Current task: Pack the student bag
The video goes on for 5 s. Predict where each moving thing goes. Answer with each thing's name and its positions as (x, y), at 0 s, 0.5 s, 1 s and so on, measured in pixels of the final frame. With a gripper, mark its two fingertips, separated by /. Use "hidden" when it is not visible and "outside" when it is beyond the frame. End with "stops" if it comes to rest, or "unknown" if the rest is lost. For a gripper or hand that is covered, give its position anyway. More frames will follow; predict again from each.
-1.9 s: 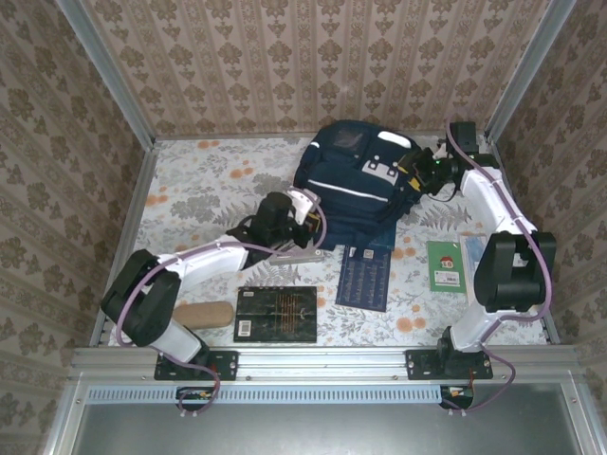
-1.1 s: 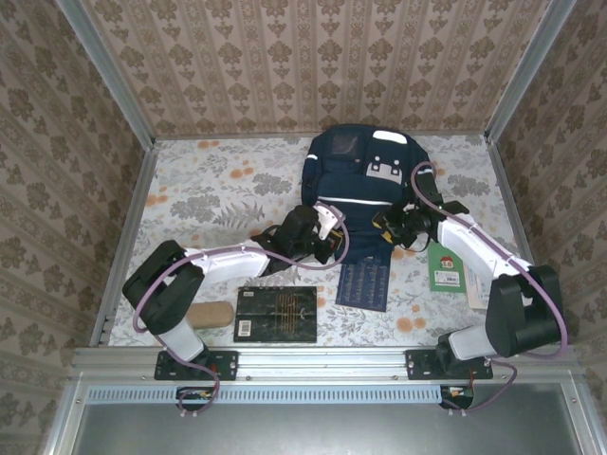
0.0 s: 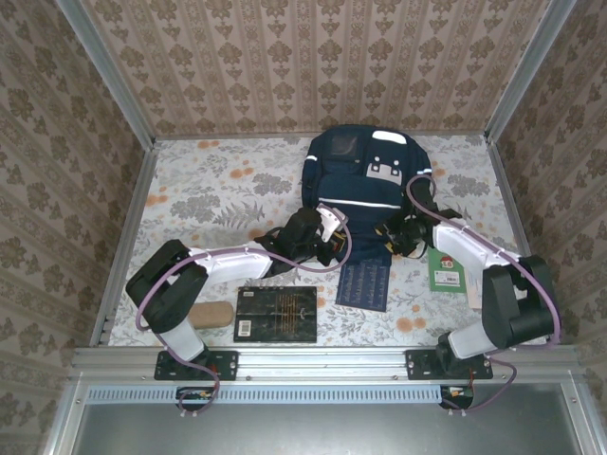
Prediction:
navy backpack: (364, 191) (363, 191) (370, 189) (380, 192) (383, 192) (375, 192) (364, 191) (354, 190) (354, 187) (354, 184) (355, 178)
black book with gold print: (276, 314) (276, 314) (276, 314) (276, 314) (276, 314) (276, 314) (276, 314) (276, 314) (276, 314) (276, 307) (291, 275)
navy book with barcodes: (363, 278) (363, 278) (363, 278) (363, 278) (363, 278) (357, 280) (349, 282) (341, 284) (341, 284) (343, 284) (355, 281)
gray pen box: (295, 246) (295, 246) (295, 246) (295, 246) (295, 246) (289, 246) (282, 246) (275, 246) (275, 246) (275, 246) (276, 233)
robot's left gripper: (342, 240)/(342, 240) (341, 238)/(341, 238) (315, 213)/(315, 213) (318, 200)/(318, 200) (316, 187)/(316, 187) (285, 165)/(294, 168) (259, 174)/(288, 177) (219, 214)/(251, 206) (203, 240)/(234, 229) (200, 247)/(230, 236) (216, 256)/(237, 245)
robot's right gripper: (379, 232)/(387, 243) (386, 229)/(386, 230) (413, 208)/(413, 209) (435, 202)/(436, 203) (438, 199)/(438, 200) (381, 184)/(382, 184) (353, 193)/(365, 200) (323, 231)/(335, 231) (284, 299)/(289, 297) (272, 298)/(276, 296) (294, 256)/(299, 255)

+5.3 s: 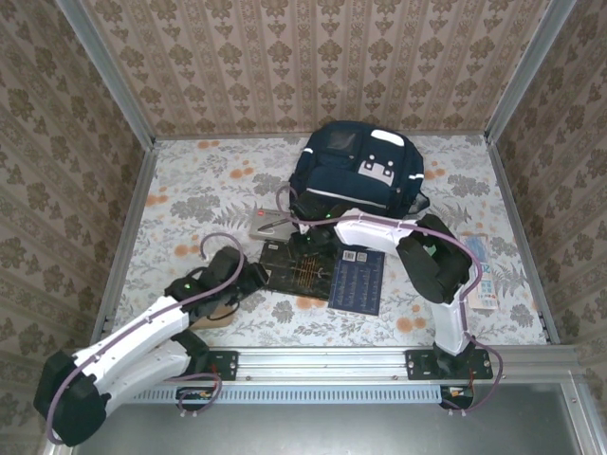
black book with gold print: (296, 270) (290, 271) (284, 271) (280, 272) (278, 273) (276, 274) (272, 272) (268, 267) (266, 260) (265, 253) (262, 250)
navy book with barcodes: (358, 280) (362, 282) (366, 285) stops
gray pen box: (278, 227) (280, 222) (282, 217) stops
robot's left gripper: (244, 286)/(262, 275) (258, 289)/(268, 279) (251, 278)/(264, 266) (247, 282)/(266, 269) (248, 286)/(266, 273) (248, 285)/(264, 273) (247, 276)/(258, 264) (251, 274)/(257, 268) (252, 262)/(255, 260) (253, 252)/(256, 250) (250, 250)/(253, 248)
robot's right gripper: (296, 252)/(307, 250) (319, 253)/(331, 251) (304, 266)/(316, 263) (297, 261)/(310, 256) (290, 266)/(303, 261) (287, 269)/(299, 266) (284, 269)/(297, 267) (280, 274)/(293, 272) (288, 248)/(302, 244) (352, 197)/(368, 190) (352, 210)/(368, 203)

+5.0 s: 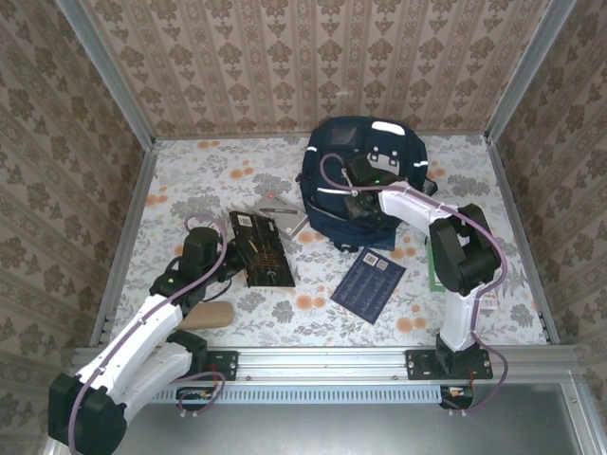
navy backpack: (363, 180) (341, 196) (341, 196) (346, 191) (348, 188) (343, 191) (344, 190) (353, 184) (360, 181) stops
black book with gold print: (262, 250) (259, 248) (257, 247) (258, 243) (263, 225) (286, 191) (306, 169) hidden hidden hidden hidden
blue book with yellow label: (363, 227) (345, 237) stops
navy book with barcodes: (368, 286) (361, 302) stops
gray pen box: (281, 215) (236, 215) stops
robot's left gripper: (250, 250)/(253, 248) (247, 249)/(250, 246) (246, 248)/(248, 246) (246, 242)/(249, 240) (251, 225)/(254, 223) (268, 196)/(270, 193) (305, 163)/(306, 160) (328, 160)/(329, 157) (336, 162)/(337, 160) (336, 151)/(337, 149) (346, 178)/(351, 174)
robot's right gripper: (352, 210)/(368, 203) (298, 227)/(314, 220) (309, 229)/(323, 216) (319, 216)/(320, 215) (327, 182)/(328, 182) (332, 162)/(333, 161) (336, 158)/(337, 158) (338, 155)/(339, 155) (342, 152)/(343, 152) (349, 149)/(350, 149) (347, 150)/(348, 150)

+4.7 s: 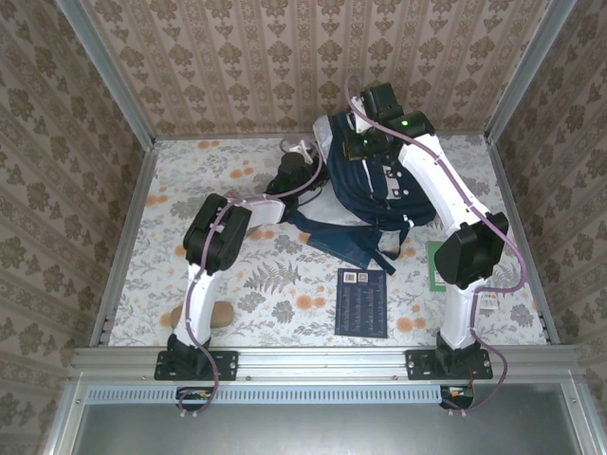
navy backpack: (364, 180) (364, 180) (369, 180) (377, 180) (382, 178) stops
blue book with yellow label: (345, 237) (345, 237) (345, 237) (345, 237) (345, 237) (333, 237) (310, 239) (302, 241) (297, 245) (294, 246) (292, 247)
robot's left gripper: (341, 158)/(343, 156) (342, 179)/(352, 170) (319, 172)/(337, 160) (298, 203)/(319, 192) (275, 220)/(302, 209) (256, 227)/(282, 214) (251, 234)/(277, 220) (258, 256)/(277, 241) (255, 256)/(278, 239) (258, 259)/(278, 245) (264, 259)/(281, 246)
robot's right gripper: (348, 149)/(349, 149) (349, 150)/(350, 150) (358, 151)/(359, 151) (360, 156)/(371, 156) (355, 216)/(361, 215) (346, 244)/(351, 243) (295, 244)/(301, 242) (321, 223)/(330, 222) (312, 248)/(319, 247) (302, 231)/(312, 229) (304, 235)/(313, 233)

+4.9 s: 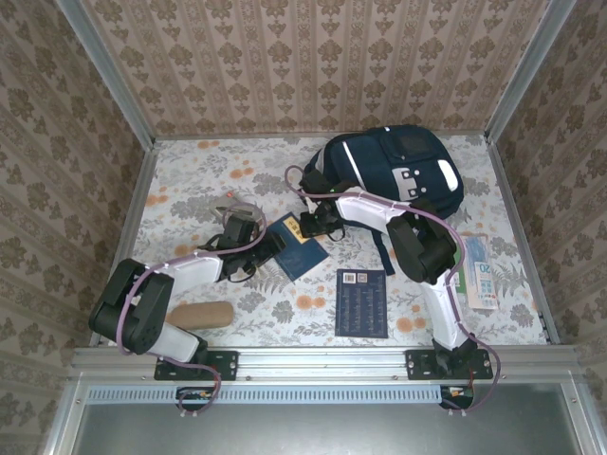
navy backpack: (383, 174) (383, 174) (383, 174) (383, 174) (383, 174) (382, 178) (382, 178) (382, 178) (380, 178) (375, 179) (371, 179)
blue book with yellow label: (293, 246) (285, 251) (292, 244) (293, 241) (292, 246) (292, 235) (289, 236) (291, 224) hidden hidden hidden
robot's left gripper: (263, 259)/(281, 246) (264, 259)/(280, 246) (270, 250)/(280, 239) (281, 240)/(288, 231) (288, 244)/(290, 240) (288, 233)/(290, 232) (286, 234)/(288, 232) (285, 228)/(287, 226) (298, 194)/(299, 192) (341, 170)/(342, 169) (362, 176)/(367, 172)
robot's right gripper: (306, 234)/(315, 232) (297, 242)/(305, 241) (302, 237)/(310, 236) (305, 236)/(313, 235) (300, 239)/(309, 238) (317, 194)/(332, 190) (340, 187)/(354, 183) (345, 184)/(346, 184) (359, 155)/(360, 154) (363, 152)/(363, 152) (364, 149)/(365, 149)

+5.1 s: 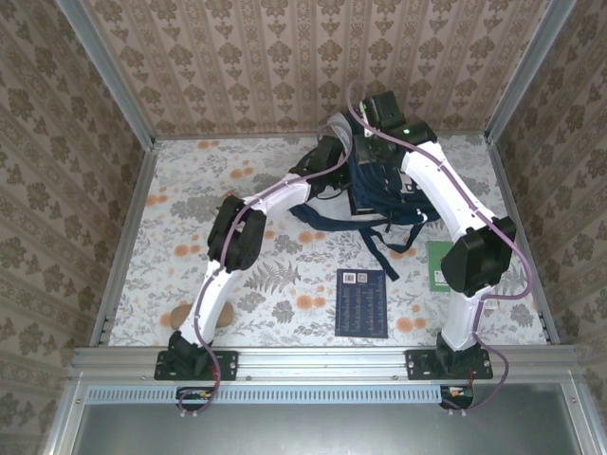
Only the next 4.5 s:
navy book with barcodes: (361, 302) (361, 302) (361, 302) (361, 302) (361, 302) (361, 302) (361, 302) (361, 302) (361, 302) (347, 300)
robot's left gripper: (358, 178)/(368, 171) (337, 189)/(351, 182) (362, 187)/(368, 184) (346, 190)/(357, 185) (345, 198)/(355, 193) (371, 193)/(379, 188) (344, 200)/(358, 194) (301, 224)/(317, 219) (298, 256)/(313, 253) (305, 274)/(319, 272)
robot's right gripper: (365, 148)/(366, 148) (364, 149)/(365, 149) (364, 149)/(365, 149) (365, 149)/(366, 149) (364, 149)/(365, 149) (366, 149)/(367, 149) (361, 158)/(374, 157) (378, 222)/(393, 221) (377, 298)/(391, 298) (363, 301)/(373, 303)

